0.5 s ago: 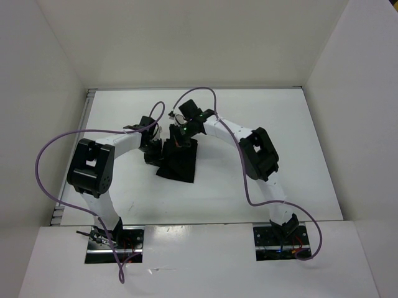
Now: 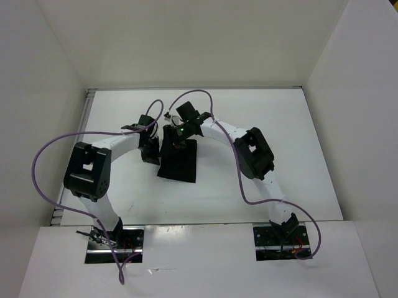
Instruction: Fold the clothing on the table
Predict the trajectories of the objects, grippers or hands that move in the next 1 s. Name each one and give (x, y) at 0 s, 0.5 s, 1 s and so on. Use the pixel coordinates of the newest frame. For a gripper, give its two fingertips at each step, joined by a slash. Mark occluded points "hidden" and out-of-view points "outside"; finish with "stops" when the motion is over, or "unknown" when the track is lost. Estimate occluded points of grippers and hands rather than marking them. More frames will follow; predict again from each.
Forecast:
robot's left gripper: (159, 163)/(159, 163) (159, 141)/(159, 141) (170, 167)/(170, 167)
robot's right gripper: (160, 156)/(163, 156) (176, 147)/(176, 147) (189, 150)/(189, 150)

